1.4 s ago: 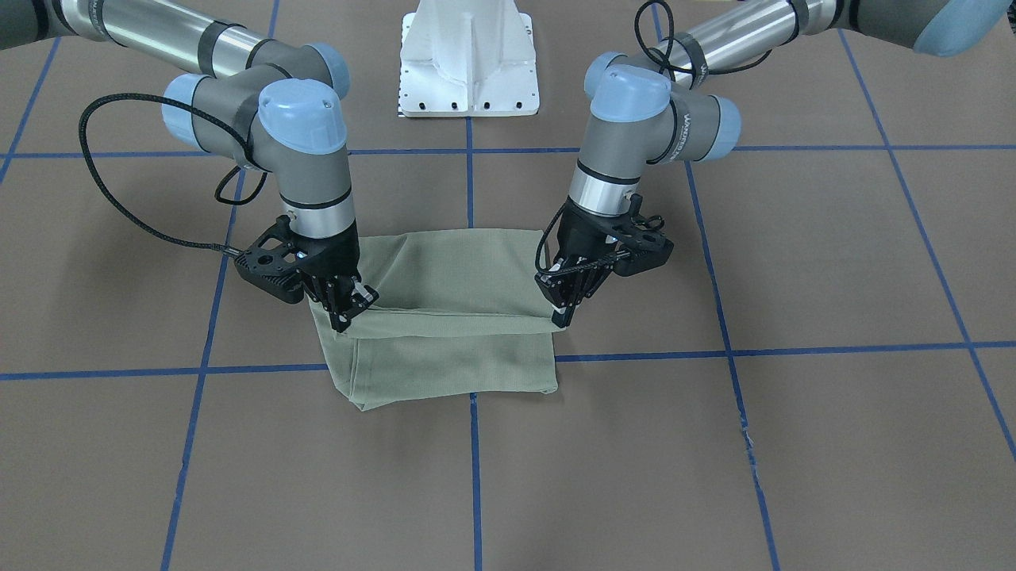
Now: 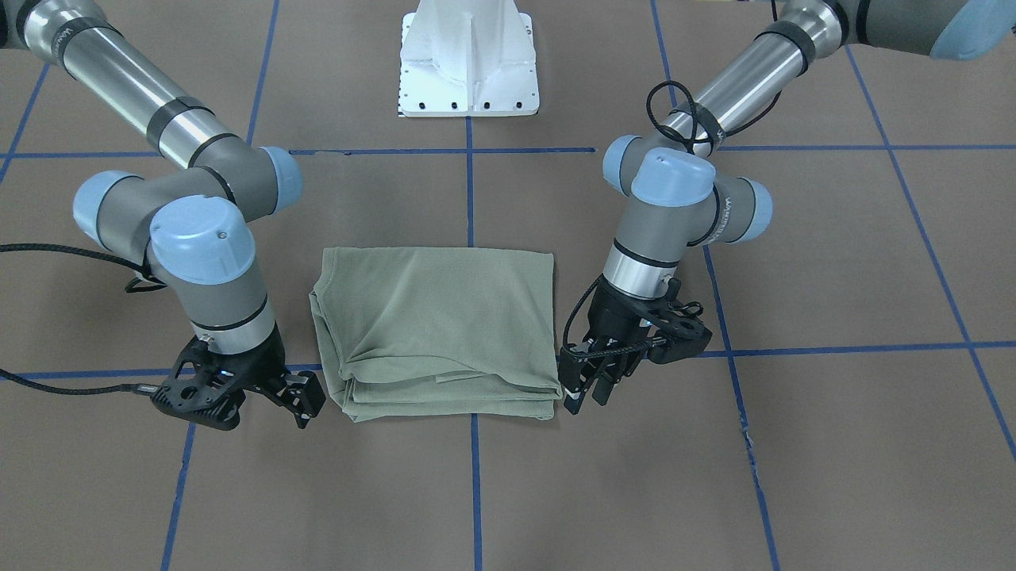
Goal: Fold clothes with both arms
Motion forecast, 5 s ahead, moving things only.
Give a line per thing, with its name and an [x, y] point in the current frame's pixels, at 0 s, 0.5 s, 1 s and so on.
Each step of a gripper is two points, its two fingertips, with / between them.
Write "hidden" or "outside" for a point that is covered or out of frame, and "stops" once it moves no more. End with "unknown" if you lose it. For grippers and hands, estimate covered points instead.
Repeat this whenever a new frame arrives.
robot's left gripper: [598, 403]/[571, 410] [697, 376]/[667, 373] [885, 367]/[849, 356] outside outside outside outside outside outside outside outside
robot's right gripper: [301, 421]/[245, 405] [165, 406]/[99, 398] outside outside outside outside outside outside outside outside outside

